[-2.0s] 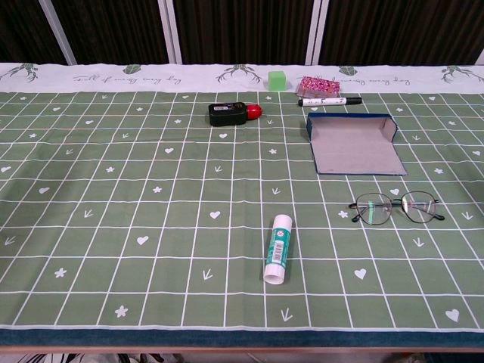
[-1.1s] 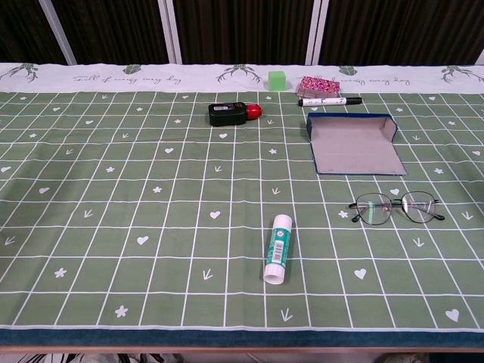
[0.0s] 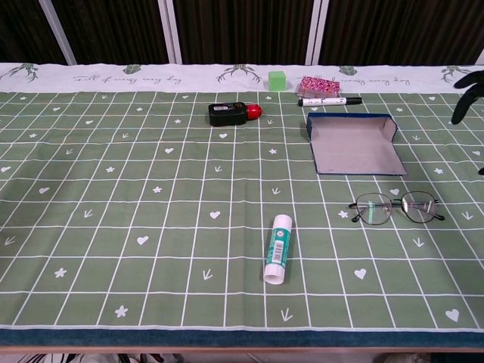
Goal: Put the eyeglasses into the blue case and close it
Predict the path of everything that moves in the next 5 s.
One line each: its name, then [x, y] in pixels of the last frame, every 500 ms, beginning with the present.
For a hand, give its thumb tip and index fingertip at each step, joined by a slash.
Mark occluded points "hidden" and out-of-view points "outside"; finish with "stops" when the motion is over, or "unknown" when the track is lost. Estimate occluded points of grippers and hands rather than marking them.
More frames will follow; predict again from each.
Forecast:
black wire-frame eyeglasses: [396, 208] [396, 208] [396, 208] [396, 208] [395, 208] [393, 206] [388, 196] [382, 167] [376, 128] [373, 126] [370, 127]
right robot hand: [479, 172]/[455, 122] [411, 194]/[398, 165] [406, 200]/[395, 177] [399, 206]/[392, 188] [393, 204]/[390, 193] [391, 202]/[391, 196] [387, 193]/[388, 188] [380, 164]/[382, 159] [376, 124]/[376, 119] [371, 122]/[372, 117] [368, 124]/[368, 119]

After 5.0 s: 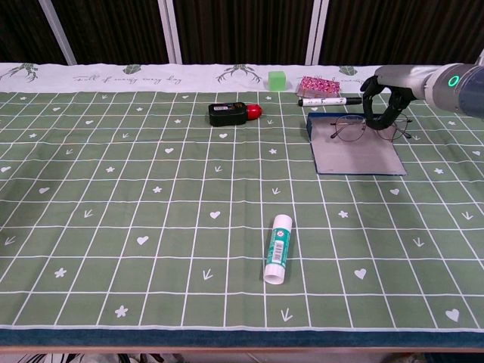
black wire-frame eyeglasses: [371, 127] [358, 131] [350, 132] [352, 135] stops
right robot hand: [368, 123]/[369, 119] [357, 127]/[358, 123] [350, 129]/[350, 125] [351, 131]/[352, 127] [352, 129]/[350, 125] [355, 128]/[345, 115] [366, 133]/[356, 113] [386, 147]/[394, 138] [390, 147]/[401, 141] [385, 149]/[395, 148] [381, 153]/[391, 153]

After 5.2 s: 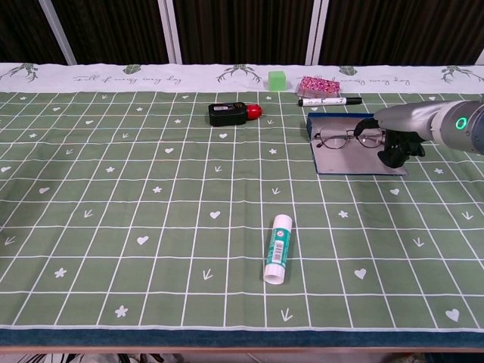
black wire-frame eyeglasses: [352, 137] [353, 137] [355, 136] [361, 134] [360, 131] stops
right robot hand: [380, 154]/[389, 155] [377, 155]/[386, 155] [378, 153]/[387, 153] [382, 151]/[392, 152] [380, 146]/[391, 147] [378, 142]/[389, 142] [379, 141]/[389, 142] [382, 155]/[383, 142] [380, 169]/[371, 134] [375, 175]/[365, 127] [373, 174]/[365, 130]

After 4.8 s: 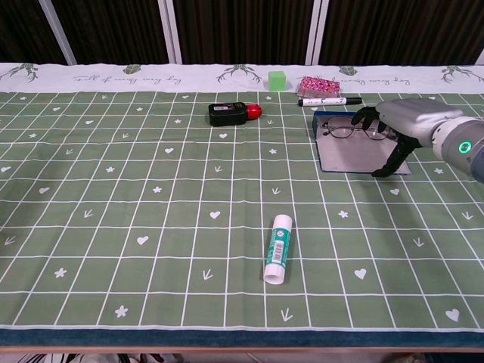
black wire-frame eyeglasses: [358, 128] [358, 128] [358, 127] [357, 125] [354, 119] [350, 113] stops
blue glasses case: [360, 142] [360, 142] [360, 141] [358, 138] [357, 127] [353, 118] stops
right robot hand: [373, 174]/[365, 129] [372, 174]/[365, 132] [373, 173]/[367, 135] [373, 167]/[367, 134] [368, 152]/[363, 123] [375, 133]/[369, 101] [366, 121]/[356, 100] [363, 133]/[354, 116] [359, 126]/[354, 116] [357, 126]/[355, 119] [355, 125]/[355, 117]

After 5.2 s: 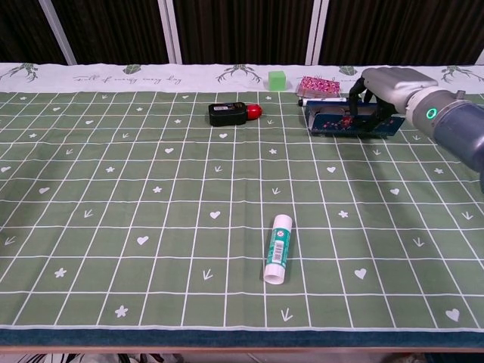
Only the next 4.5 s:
black wire-frame eyeglasses: [349, 118] [356, 132] [368, 147] hidden hidden hidden hidden hidden hidden hidden
blue glasses case: [352, 119] [360, 133] [372, 147] [360, 144] [360, 140] [362, 137] stops
right robot hand: [355, 124]/[354, 116] [365, 134]/[364, 126] [380, 142]/[377, 135] [362, 131]/[359, 123] [360, 126]/[358, 117] [361, 123]/[359, 114] [361, 123]/[359, 112] [358, 121]/[355, 104] [381, 118]/[375, 74] outside

